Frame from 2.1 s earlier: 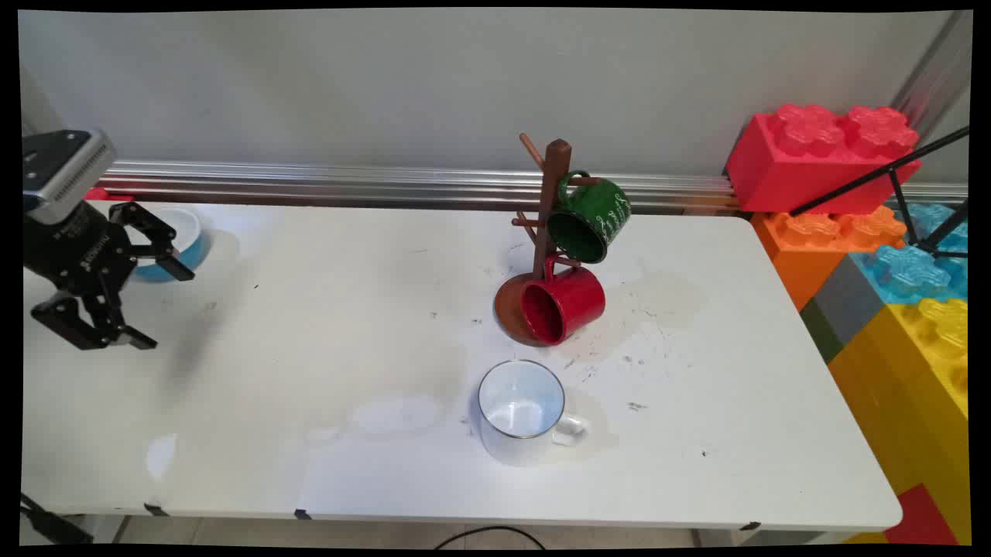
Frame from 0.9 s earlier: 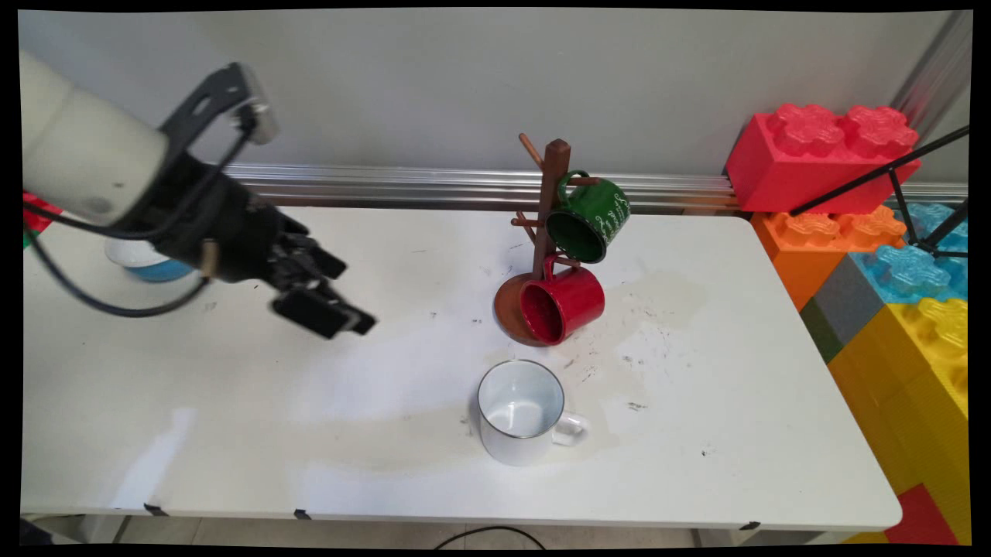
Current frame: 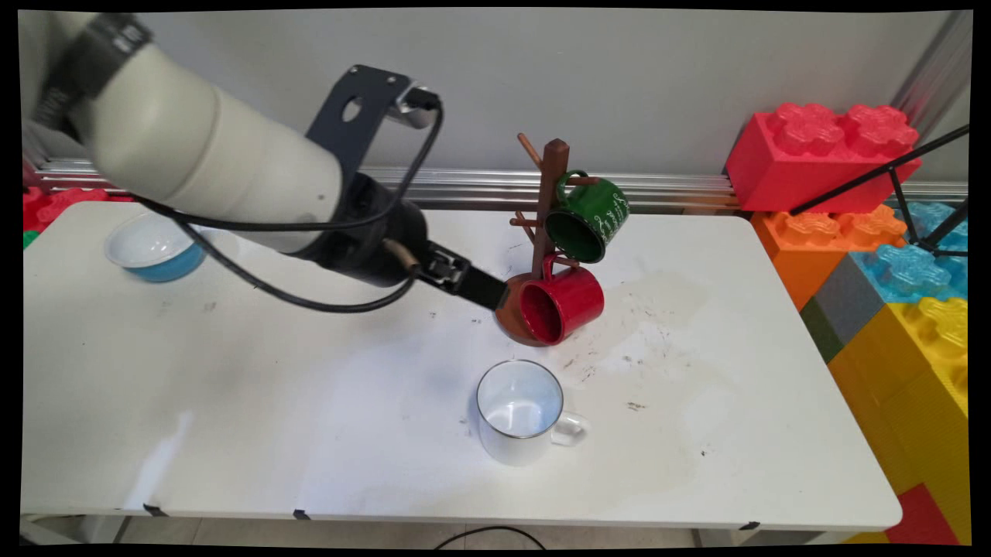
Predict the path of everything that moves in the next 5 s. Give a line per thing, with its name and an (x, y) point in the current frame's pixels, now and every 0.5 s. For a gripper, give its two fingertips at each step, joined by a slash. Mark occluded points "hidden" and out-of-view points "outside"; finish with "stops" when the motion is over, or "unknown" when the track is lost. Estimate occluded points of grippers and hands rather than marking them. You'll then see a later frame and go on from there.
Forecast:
robot gripper: (505, 299)/(463, 269) (545, 279)/(504, 253) (577, 276)/(533, 245) (607, 274)/(558, 238) (624, 270)/(571, 232) (635, 263)/(578, 226) (645, 254)/(583, 220) (651, 249)/(585, 215) (656, 244)/(585, 212) (659, 239)/(585, 209) (657, 236)/(584, 208)

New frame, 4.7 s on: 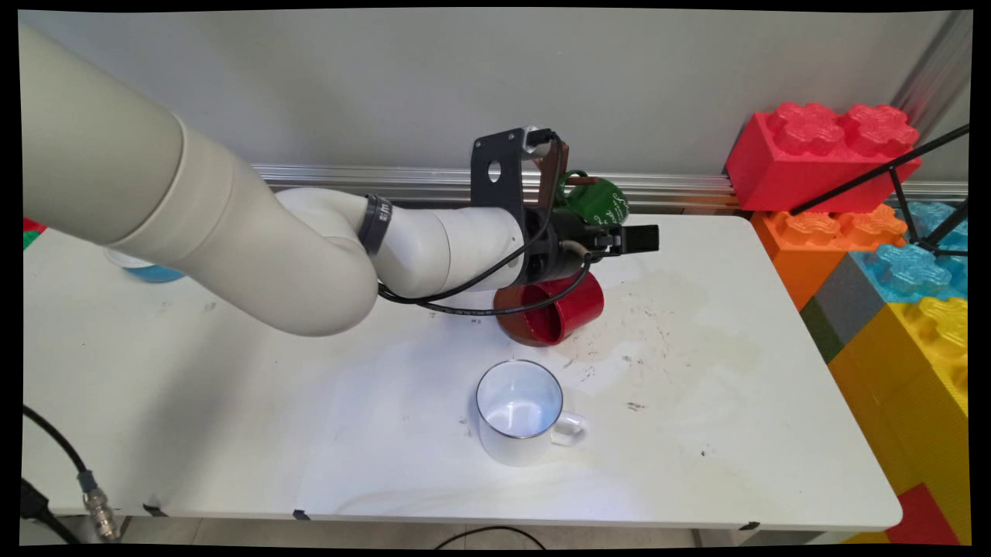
green mug: (588, 218) (588, 218) (588, 218) (589, 218) (589, 218) (591, 215) (593, 214) (597, 215) (604, 220) (611, 227) (625, 233)
robot gripper: (658, 238)/(585, 209) (656, 233)/(583, 207) (645, 230)/(585, 208) (620, 228)/(588, 212) (614, 227)/(587, 211) (616, 223)/(590, 209) (619, 221)/(591, 208) (623, 223)/(595, 209) (631, 226)/(602, 212) (639, 230)/(609, 218) (653, 236)/(622, 223)

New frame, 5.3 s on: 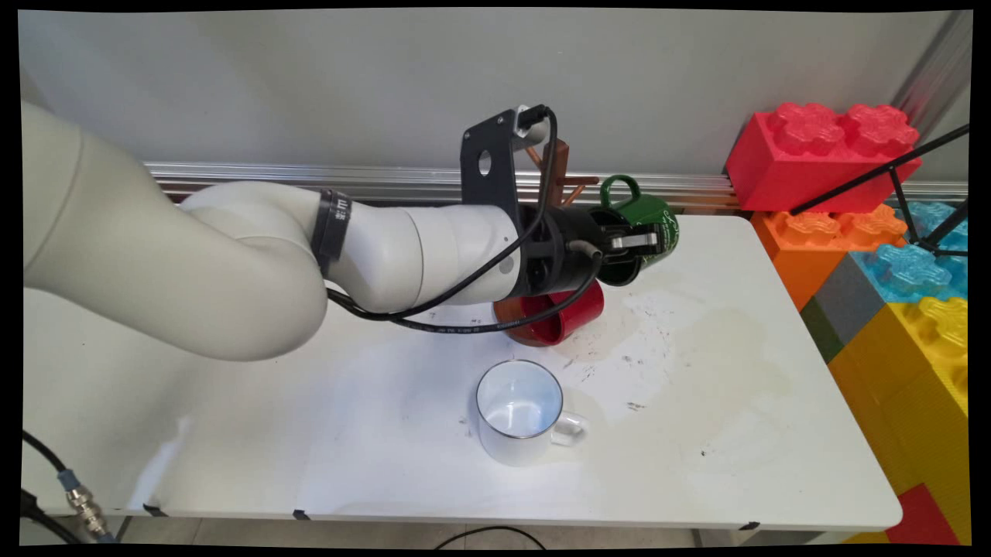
green mug: (633, 237) (629, 250) (612, 250) (594, 248) (564, 244) (499, 229) (435, 215) (390, 216) (370, 235) (361, 252) (363, 264)
robot gripper: (663, 240)/(630, 226) (655, 257)/(627, 238) (638, 257)/(612, 237) (619, 256)/(597, 235) (588, 252)/(568, 231) (522, 240)/(503, 219) (456, 228)/(437, 207) (409, 230)/(390, 209) (388, 250)/(370, 225) (377, 269)/(361, 242) (378, 281)/(364, 255)

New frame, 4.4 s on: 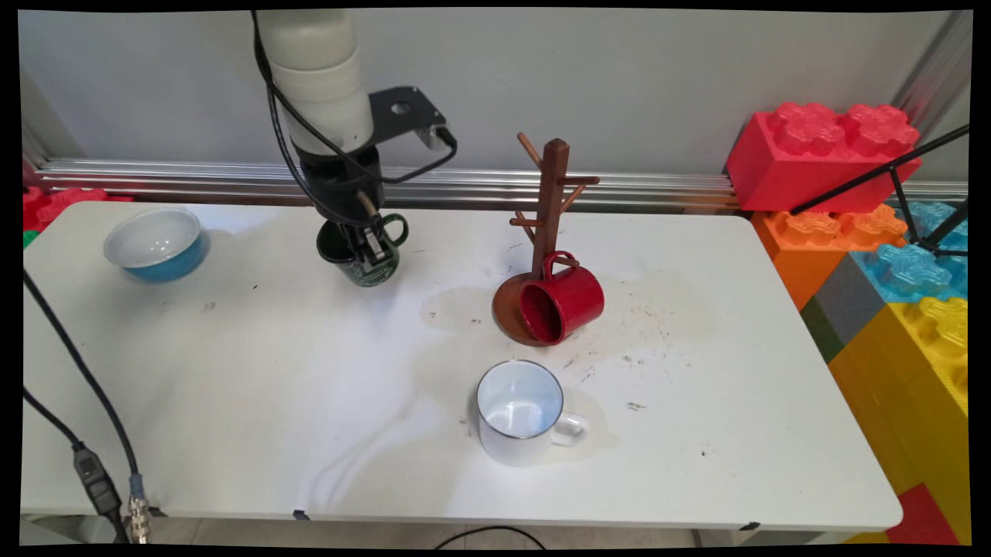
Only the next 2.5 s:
green mug: (361, 249) (363, 261) (365, 274) (370, 282) (375, 289) (378, 294)
robot gripper: (376, 266)/(361, 240) (378, 278)/(363, 252) (379, 291)/(366, 264) (383, 300)/(371, 273) (388, 306)/(375, 280) (390, 321)/(376, 279)

